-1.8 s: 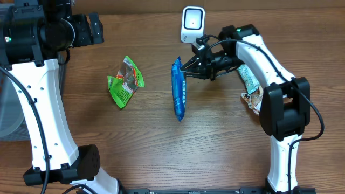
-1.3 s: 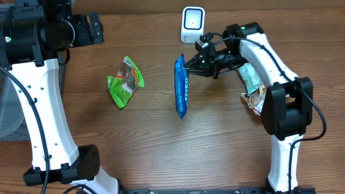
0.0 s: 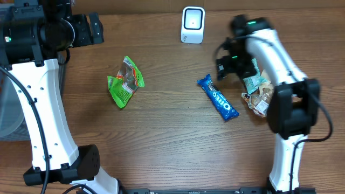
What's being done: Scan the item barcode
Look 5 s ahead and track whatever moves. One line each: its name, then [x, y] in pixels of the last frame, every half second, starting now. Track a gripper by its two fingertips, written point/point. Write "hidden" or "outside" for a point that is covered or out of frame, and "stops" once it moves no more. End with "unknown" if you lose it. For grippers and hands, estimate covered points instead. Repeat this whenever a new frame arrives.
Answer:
blue Oreo pack: [218, 98] [218, 98] [222, 99] [211, 90] [209, 88] [203, 87] [187, 87] [171, 93] [167, 100] [165, 101] [177, 103]
robot's right gripper: [219, 79]/[240, 77] [215, 95]/[225, 91] [218, 99]/[218, 99] [209, 88]/[213, 86] [211, 89]/[213, 88] [206, 95]/[214, 93] [196, 76]/[199, 77] [166, 92]/[170, 92] [157, 86]/[170, 77] [162, 99]/[167, 96] [178, 98]/[178, 98]

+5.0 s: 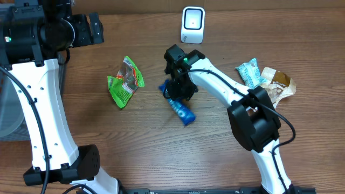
blue Oreo pack: [177, 103] [195, 94] [185, 105] [186, 106] [187, 105] [188, 104] [194, 53] [201, 6] [208, 8] [216, 9] [206, 7]
robot's right gripper: [178, 98]/[178, 98] [196, 95]/[196, 95] [180, 108]/[184, 105] [197, 86]/[207, 82] [192, 113]/[202, 107] [197, 112]/[198, 111] [213, 58]/[215, 58] [213, 34]/[215, 33] [219, 14]/[220, 14] [227, 14]/[228, 13] [218, 11]/[219, 11]

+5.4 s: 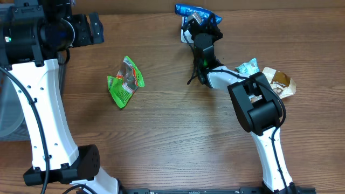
blue Oreo pack: [198, 13] [210, 12] [206, 8] [198, 5] [201, 11] [196, 10] [167, 26] [266, 71] [306, 95] [307, 99] [307, 99]
robot's right gripper: [212, 18]/[213, 17] [222, 17]/[223, 16] [221, 13]/[222, 13] [213, 7]/[214, 7] [215, 12]/[216, 12] [208, 13]/[209, 13] [186, 27]/[187, 26] [290, 69]/[292, 70] [285, 81]/[301, 89] [183, 46]/[198, 46] [133, 80]/[146, 79]

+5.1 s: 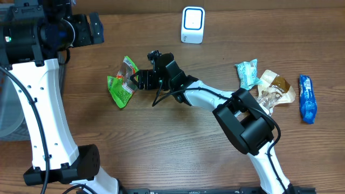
green candy bag: [125, 82] [124, 80] [123, 78] [123, 78] [134, 79] [158, 85] [159, 87] [160, 76] [177, 49] [189, 33] [181, 84]
robot's right gripper: [132, 77]/[144, 76] [123, 90]/[137, 85] [143, 90]/[159, 85] [111, 71]/[131, 65] [148, 85]/[160, 81] [170, 72]/[192, 67] [166, 82]/[178, 83] [163, 90]/[164, 90] [196, 42]/[196, 42] [203, 39]/[203, 39] [188, 83]/[189, 82]

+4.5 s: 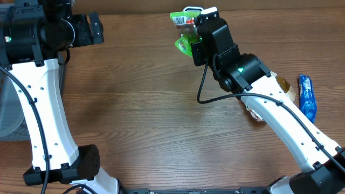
green candy bag: [189, 33] [181, 84] [181, 84] [179, 85] [175, 83] [193, 66] [184, 86] [180, 96] [180, 97] [177, 98] [175, 98]
robot's right gripper: [203, 39]/[203, 39] [188, 83]/[189, 82] [199, 76]/[214, 79] [181, 82]/[189, 89] [177, 93]/[177, 93] [208, 73]/[208, 73] [184, 97]/[191, 91] [159, 103]/[177, 89] [171, 85]/[190, 87] [173, 100]/[180, 101] [176, 100]/[176, 100]

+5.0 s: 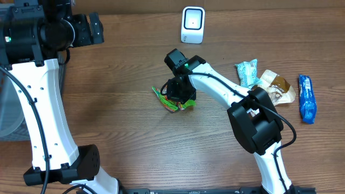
green candy bag: [175, 98] [178, 97] [182, 95] [185, 93] [185, 90] [184, 88] [184, 85] hidden [199, 4] [199, 4] [210, 6]
robot's right gripper: [176, 100]/[176, 100] [181, 96]/[181, 96] [185, 96]/[185, 96] [189, 93]/[189, 93] [180, 78]/[200, 75] [177, 85]/[195, 97] [187, 77]/[187, 77] outside [201, 2]/[201, 2] [200, 3]/[200, 3] [188, 28]/[188, 28]

